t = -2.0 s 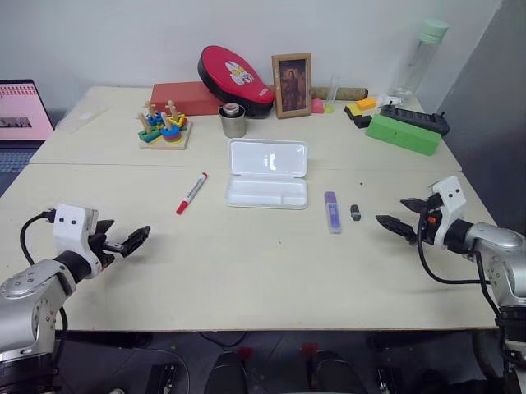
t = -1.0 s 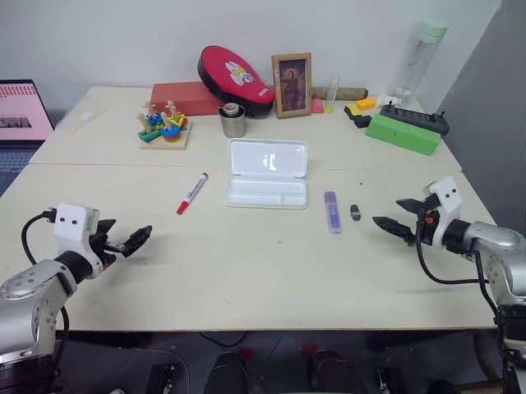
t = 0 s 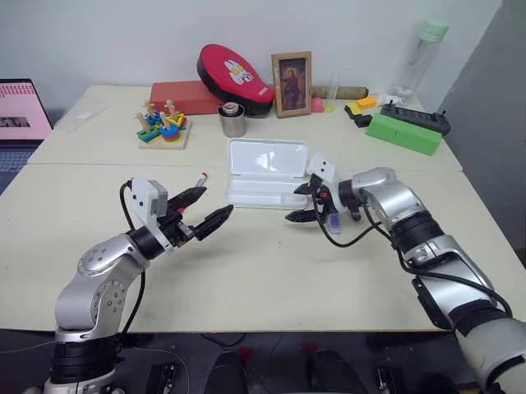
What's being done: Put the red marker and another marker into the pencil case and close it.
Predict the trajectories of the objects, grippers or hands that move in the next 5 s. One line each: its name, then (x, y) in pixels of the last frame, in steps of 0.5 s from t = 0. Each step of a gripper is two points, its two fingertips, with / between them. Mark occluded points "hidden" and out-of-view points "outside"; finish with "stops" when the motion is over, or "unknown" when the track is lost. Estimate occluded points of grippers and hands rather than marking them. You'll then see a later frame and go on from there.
white plastic pencil case: (267, 174) (267, 174) (267, 182) (269, 199) (257, 229) stops
red and white marker: (192, 194) (192, 194) (192, 194) (192, 194) (192, 194) (192, 194) (192, 194) (192, 194) (192, 194) (180, 186) (253, 195)
left gripper: (207, 188)/(233, 206) (210, 187)/(237, 204) (196, 196)/(225, 213) (173, 213)/(203, 231) (163, 222)/(192, 240) (164, 218)/(194, 236) (153, 179)/(186, 186) (172, 190)/(199, 193) (186, 195)/(194, 199) (176, 191)/(183, 193) (244, 194)/(250, 204)
right gripper: (293, 191)/(285, 217) (287, 201)/(280, 218) (287, 211)/(284, 218) (290, 229)/(288, 236) (282, 261)/(282, 268) (276, 255)/(278, 274) (292, 185)/(283, 215) (302, 150)/(286, 181) (299, 142)/(283, 175) (298, 142)/(284, 176) (338, 141)/(324, 177)

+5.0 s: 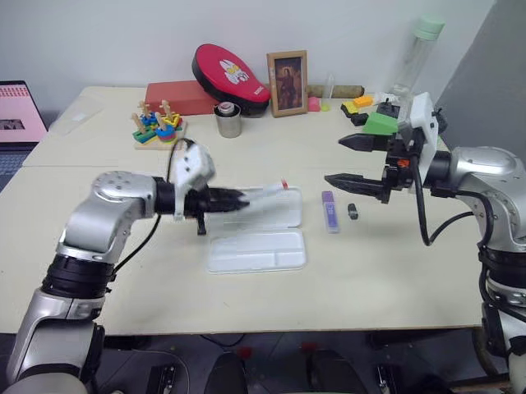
red and white marker: (253, 195) (256, 234) (256, 237) (257, 244) (256, 245) (257, 244) (257, 244) (257, 244) (251, 246) stops
flat purple marker: (333, 213) (333, 213) (333, 213) (333, 213) (333, 213) (333, 213) (323, 209) (331, 202) (275, 188) (256, 227) (246, 256)
left gripper: (244, 194)/(250, 204) (249, 229)/(252, 239) (249, 233)/(251, 243) (256, 229)/(258, 252) (263, 195)/(278, 223) (261, 178)/(279, 209) (263, 177)/(282, 209) (265, 176)/(284, 208) (198, 216)/(220, 242) (178, 233)/(201, 259) (167, 241)/(192, 267)
right gripper: (338, 141)/(324, 177) (341, 164)/(328, 200) (340, 175)/(329, 212) (338, 182)/(326, 218) (345, 196)/(320, 210) (344, 218)/(316, 226) (332, 218)/(319, 221) (342, 209)/(330, 213) (292, 187)/(284, 203) (273, 222)/(268, 238) (263, 250)/(258, 263)

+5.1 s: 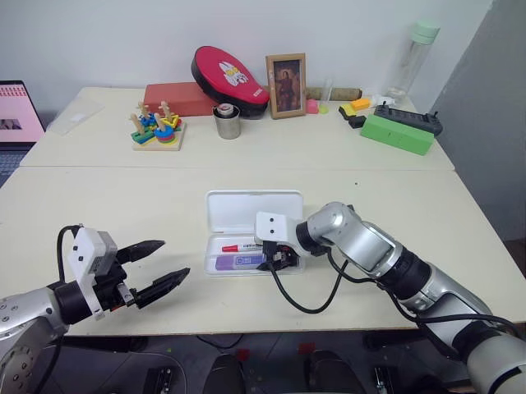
small dark gray eraser: (355, 213) hidden hidden hidden hidden hidden (356, 212) (346, 216) (297, 244) (292, 259) (292, 259)
left gripper: (165, 242)/(190, 268) (177, 229)/(202, 257) (187, 226)/(209, 255) (190, 227)/(212, 255) (218, 209)/(240, 239) (247, 192)/(268, 223) (269, 178)/(290, 210) (259, 184)/(279, 216) (220, 209)/(237, 241) (217, 212)/(234, 245) (218, 208)/(236, 240)
right gripper: (261, 255)/(256, 268) (257, 216)/(253, 252) (273, 220)/(273, 257) (270, 227)/(270, 263) (304, 220)/(296, 245) (339, 212)/(323, 227) (367, 206)/(347, 213) (349, 213)/(342, 219) (293, 239)/(290, 244) (287, 252)/(284, 262) (287, 239)/(283, 262)

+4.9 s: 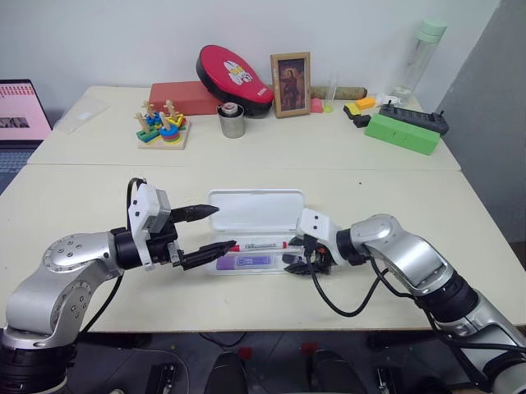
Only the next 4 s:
white plastic pencil case: (256, 232) (256, 232) (256, 232) (256, 232) (255, 241) (254, 253) stops
left gripper: (219, 209)/(237, 242) (210, 204)/(231, 233) (201, 200)/(225, 223) (194, 196)/(220, 216) (191, 195)/(217, 217) (196, 212)/(218, 236) (176, 200)/(202, 219) (152, 183)/(183, 195) (141, 172)/(175, 182)
right gripper: (288, 244)/(284, 268) (286, 217)/(281, 236) (284, 191)/(279, 203) (279, 173)/(274, 180) (275, 201)/(270, 207) (268, 243)/(265, 249) (296, 221)/(290, 229) (331, 185)/(319, 196) (351, 167)/(334, 181)

